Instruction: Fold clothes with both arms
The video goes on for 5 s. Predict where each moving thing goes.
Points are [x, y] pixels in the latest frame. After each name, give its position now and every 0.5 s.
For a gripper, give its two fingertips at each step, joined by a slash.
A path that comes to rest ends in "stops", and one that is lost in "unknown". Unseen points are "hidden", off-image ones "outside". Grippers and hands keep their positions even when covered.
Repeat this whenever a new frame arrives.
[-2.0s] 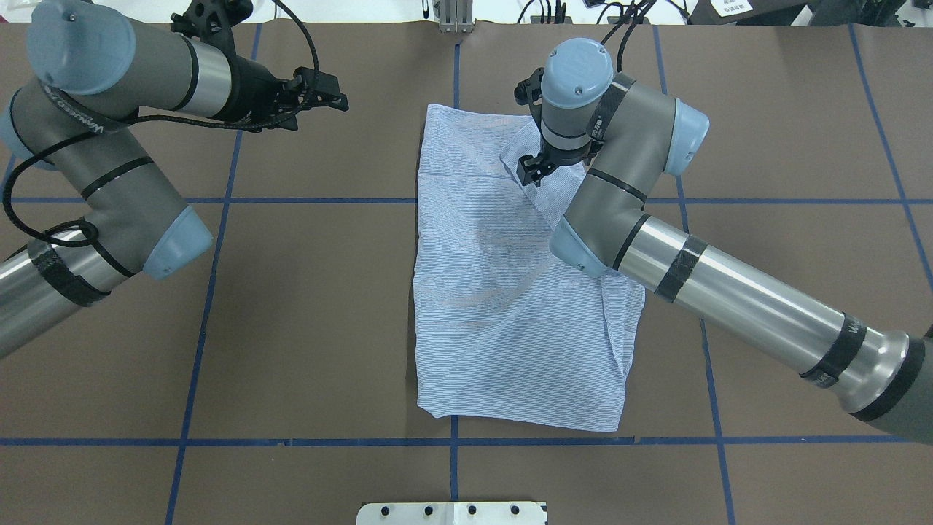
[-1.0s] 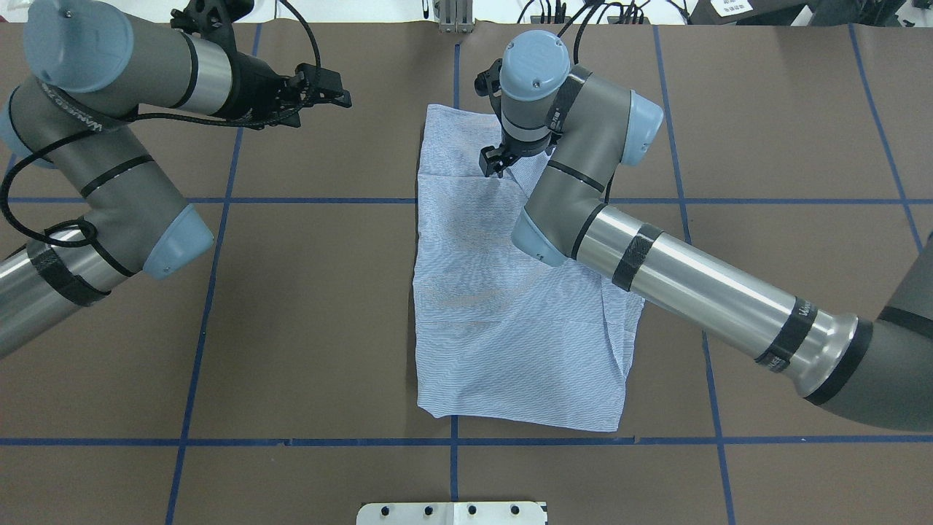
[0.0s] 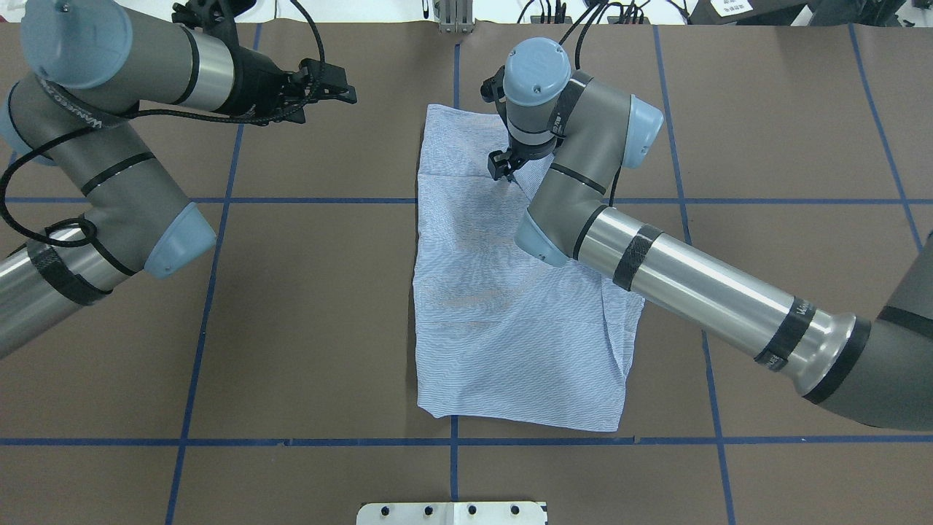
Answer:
robot's right gripper: [510, 176]/[553, 155] [521, 167]/[563, 145] [544, 153]/[586, 130] [561, 150]/[603, 125] [537, 140]/[580, 115] [536, 156]/[577, 131] [541, 166]/[582, 141] [548, 168]/[588, 144] [556, 160]/[597, 136] [570, 157]/[611, 131] [592, 154]/[632, 129]

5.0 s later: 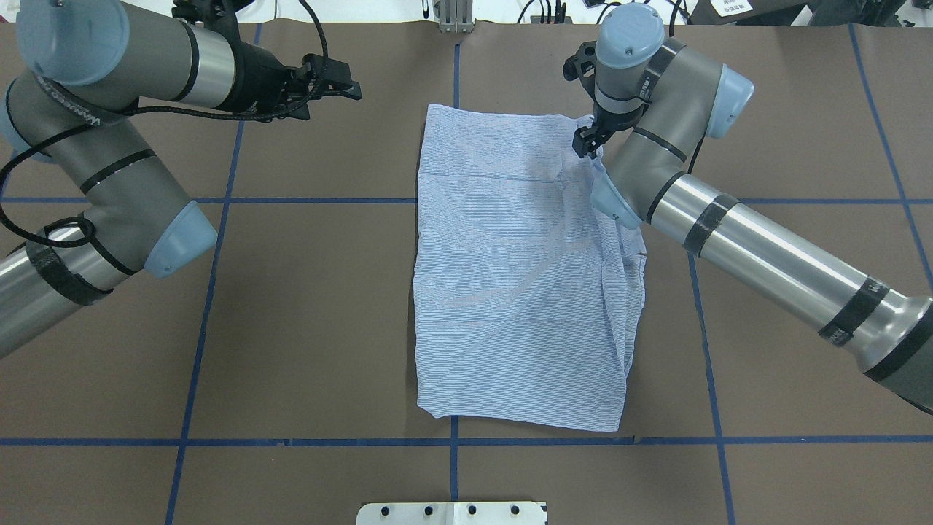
robot's left gripper: [311, 111]/[358, 93] [312, 113]/[359, 94] [315, 121]/[362, 102] [338, 211]/[383, 187] [385, 339]/[431, 311] [403, 385]/[447, 363] [426, 392]/[450, 381] [432, 374]/[433, 373] [426, 363]/[427, 362] stops
robot's right gripper: [592, 154]/[633, 128] [620, 151]/[659, 124] [608, 148]/[649, 123] [611, 176]/[657, 161] [597, 203]/[650, 203] [577, 223]/[633, 229] [579, 227]/[635, 234] [574, 237]/[630, 246] [522, 293]/[577, 318] [527, 347]/[575, 385] [544, 376]/[590, 417]

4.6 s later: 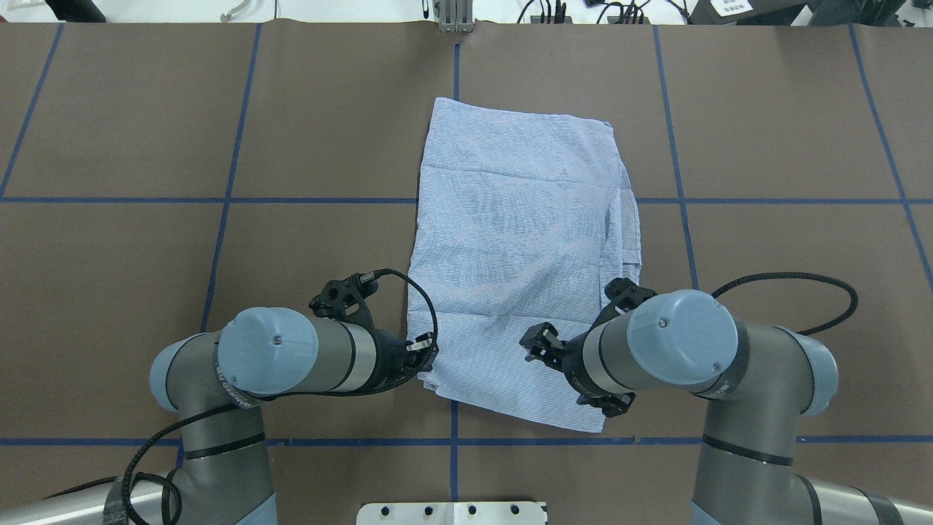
robot's right gripper: [531, 355]/[578, 393] [546, 378]/[591, 418] [548, 389]/[594, 429] [549, 396]/[595, 435] [548, 391]/[593, 429] [547, 392]/[588, 426] [554, 400]/[560, 406] [551, 394]/[561, 403] [541, 386]/[578, 419] [534, 384]/[577, 425] [535, 389]/[578, 429]

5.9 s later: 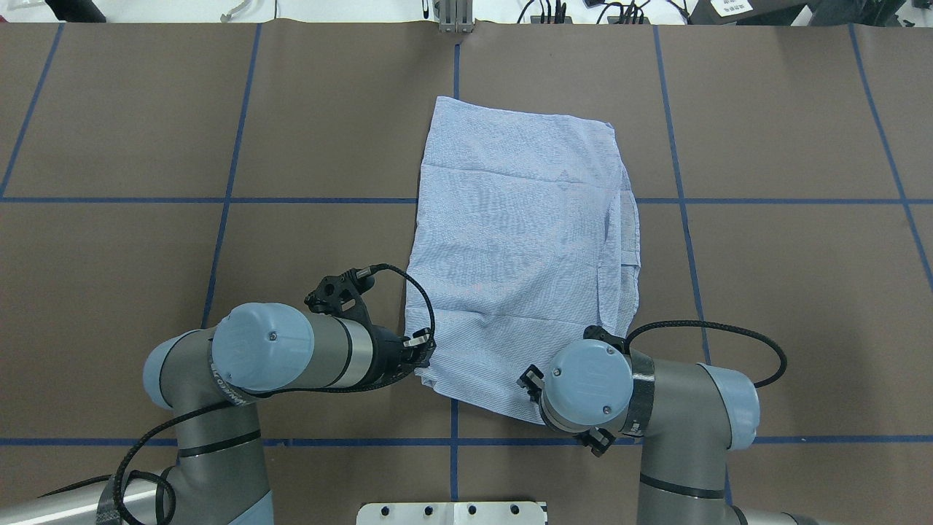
light blue striped shirt: [522, 261] [522, 262] [522, 263] [522, 264] [523, 265] [522, 266] [512, 280] [494, 321] [464, 372] [450, 386] [442, 371]
robot's left gripper: [424, 360]/[425, 359] [424, 360]/[425, 359] [424, 360]/[425, 359] [424, 360]/[425, 359] [424, 360]/[425, 359] [429, 357]/[430, 356] [433, 382]/[435, 381] [425, 445]/[426, 444] [402, 506]/[403, 505] [378, 517]/[379, 516] [372, 442]/[373, 441]
robot's right gripper: [538, 396]/[581, 436] [540, 398]/[580, 434] [540, 400]/[577, 434] [550, 412]/[562, 423] [551, 414]/[559, 421] [551, 404]/[553, 406] [545, 407]/[547, 410] [548, 432]/[551, 434] [551, 462]/[554, 465] [559, 445]/[563, 448] [505, 397]/[508, 400]

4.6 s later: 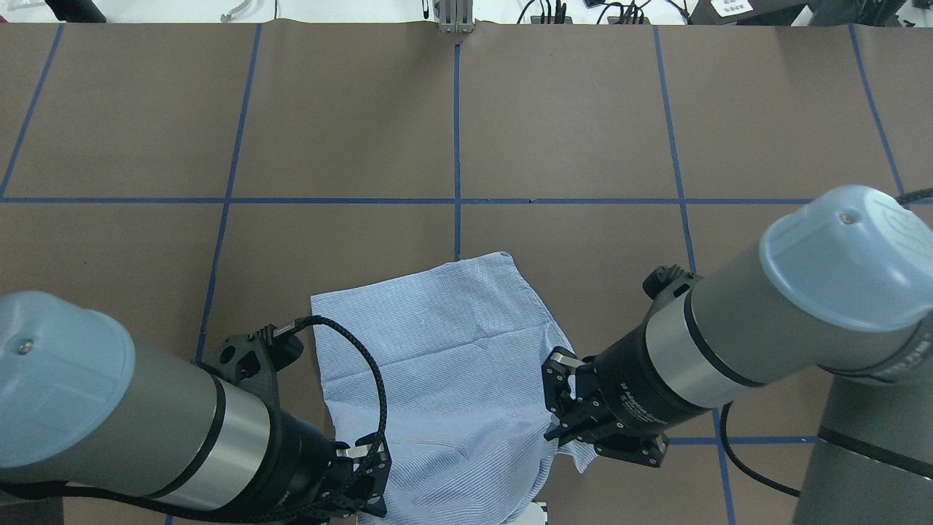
light blue striped shirt: [448, 388] [442, 369] [447, 361] [446, 359] [445, 357] [443, 355] [442, 349] stops
robot's left gripper: [378, 507]/[380, 506] [369, 429]/[370, 428] [359, 386]/[361, 385] [358, 370]/[359, 369] [356, 340]/[357, 339] [337, 326]/[358, 310] [295, 290]/[346, 247] [251, 247]/[300, 202] [203, 231]/[255, 189] [256, 245]/[301, 202] [310, 261]/[346, 214]
robot's right gripper: [551, 436]/[554, 439] [502, 390]/[505, 392] [498, 326]/[500, 328] [473, 289]/[476, 291] [459, 275]/[461, 277] [458, 266]/[471, 276] [445, 232]/[493, 269] [431, 222]/[485, 260] [416, 241]/[472, 273] [428, 222]/[486, 256] [472, 191]/[531, 227]

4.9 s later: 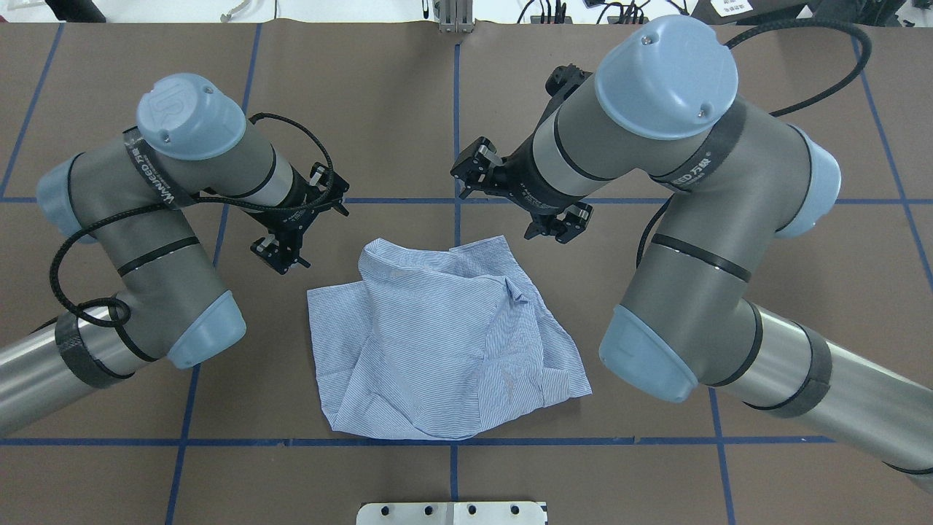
robot's left gripper: [305, 260]/[341, 214] [314, 258]/[357, 213] [307, 233]/[357, 190] [315, 226]/[368, 203] [308, 236]/[356, 231] [328, 251]/[375, 249] [333, 247]/[378, 261] [358, 249]/[394, 267] [365, 262]/[383, 273] [349, 279]/[350, 280] [330, 285]/[331, 285]
robot's right gripper: [465, 195]/[524, 232] [477, 186]/[536, 222] [479, 180]/[540, 213] [482, 173]/[544, 204] [484, 169]/[546, 200] [487, 163]/[550, 195] [495, 164]/[558, 194] [497, 163]/[559, 193] stops

